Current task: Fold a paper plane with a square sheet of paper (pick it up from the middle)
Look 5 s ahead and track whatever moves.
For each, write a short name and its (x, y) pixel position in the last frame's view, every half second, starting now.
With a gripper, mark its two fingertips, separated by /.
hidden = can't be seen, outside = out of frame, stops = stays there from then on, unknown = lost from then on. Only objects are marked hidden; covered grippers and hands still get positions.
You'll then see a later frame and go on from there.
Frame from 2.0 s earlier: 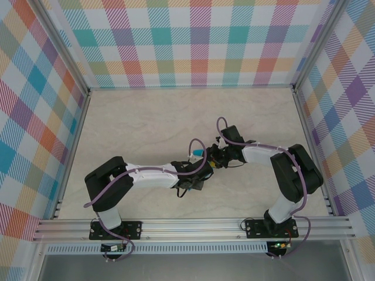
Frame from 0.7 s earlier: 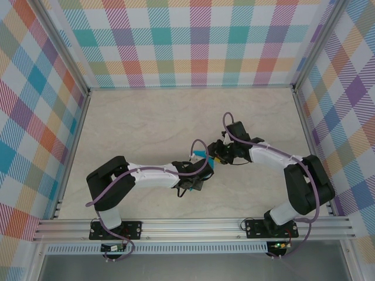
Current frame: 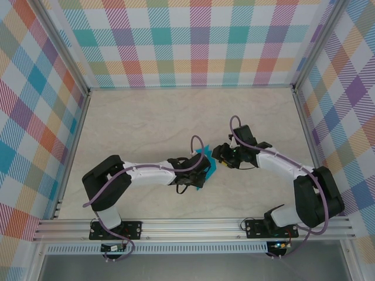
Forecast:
robot's right gripper: (212, 156)/(219, 161) (215, 163)/(221, 167) (213, 161)/(219, 166) (213, 162)/(219, 167) (213, 162)/(219, 167) (212, 163)/(219, 167) (208, 166)/(212, 169) (195, 163)/(196, 164) stops

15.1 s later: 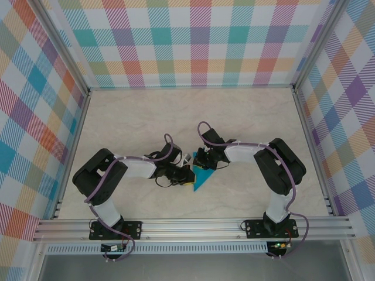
robot's left gripper: (195, 182)/(195, 182) (196, 185)/(196, 185) (195, 188)/(196, 188) (194, 189)/(194, 189) (190, 185)/(192, 185) (195, 175)/(197, 175) (197, 182)/(200, 181) (193, 189)/(196, 188) (198, 182)/(201, 181) (199, 187)/(202, 187) (195, 192)/(198, 191)

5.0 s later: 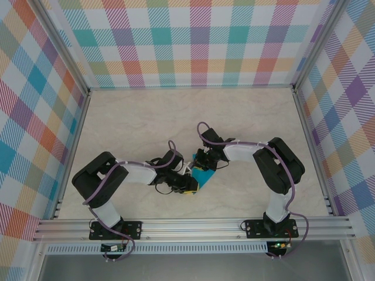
robot's left gripper: (195, 192)/(198, 191) (191, 190)/(194, 190) (197, 177)/(199, 176) stops
robot's right gripper: (195, 167)/(196, 168) (195, 167)/(196, 168) (194, 167)/(196, 167) (196, 165)/(198, 166) (196, 158)/(196, 159) (198, 165)/(198, 165) (207, 155)/(208, 156) (213, 148)/(214, 148) (199, 159)/(200, 160) (201, 166)/(202, 166) (214, 153)/(215, 154)

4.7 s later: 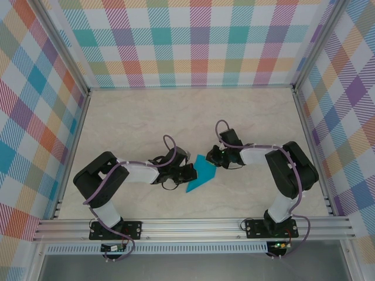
robot's left gripper: (196, 177)/(196, 177) (196, 177)/(196, 177) (195, 178)/(195, 178) (195, 178)/(196, 178) (191, 186)/(192, 185) (187, 193)/(189, 192) (184, 188)/(185, 188) (183, 178)/(187, 178) (186, 174)/(191, 173) (188, 173)/(193, 172) (183, 168)/(188, 167)
robot's right gripper: (207, 159)/(208, 160) (210, 149)/(211, 150) (196, 163)/(197, 164) (198, 167)/(199, 168) (199, 167)/(199, 167) (199, 167)/(200, 167) (198, 166)/(200, 167) (204, 155)/(208, 157) (212, 170)/(217, 173) (205, 179)/(211, 182) (205, 178)/(211, 182)

